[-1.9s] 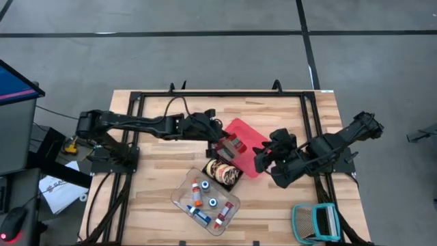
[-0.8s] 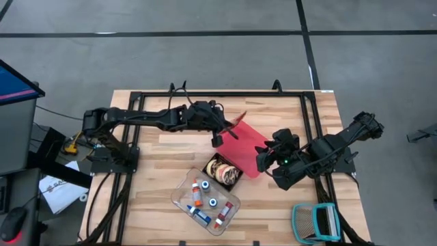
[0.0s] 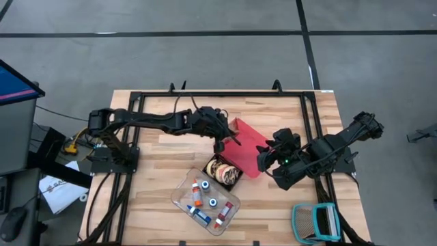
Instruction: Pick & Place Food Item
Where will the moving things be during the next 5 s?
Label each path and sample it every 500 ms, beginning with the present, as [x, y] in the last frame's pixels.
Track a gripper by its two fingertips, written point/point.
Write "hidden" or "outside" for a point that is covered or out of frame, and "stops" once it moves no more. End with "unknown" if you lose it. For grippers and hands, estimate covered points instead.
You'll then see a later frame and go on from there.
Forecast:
red snack packet: [230, 131] [237, 135] [239, 140] [241, 146] [242, 149] stops
robot's left gripper: [234, 134]/[234, 134] [244, 143]/[244, 143] [250, 145]/[251, 148] [244, 123]/[243, 129] [192, 131]/[192, 135] [183, 139]/[184, 143] [180, 145]/[180, 148] [176, 147]/[176, 149] [176, 147]/[176, 147] [178, 150]/[178, 150] [178, 150]/[178, 150]
robot's right gripper: [257, 146]/[265, 142] [258, 147]/[266, 142] [259, 147]/[267, 142] [261, 146]/[269, 142] [265, 153]/[273, 149] [259, 148]/[267, 143] [259, 146]/[267, 142] [261, 145]/[269, 141] [260, 148]/[268, 143] [235, 149]/[241, 140] [227, 158]/[224, 149]

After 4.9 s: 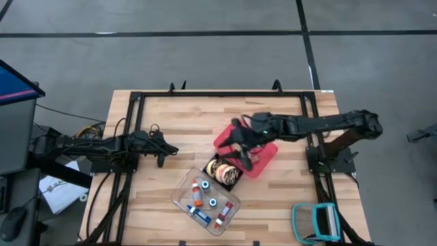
robot's right gripper: [220, 156]/[219, 147] [257, 155]/[255, 148] [270, 155]/[269, 148] [276, 155]/[275, 149] stops

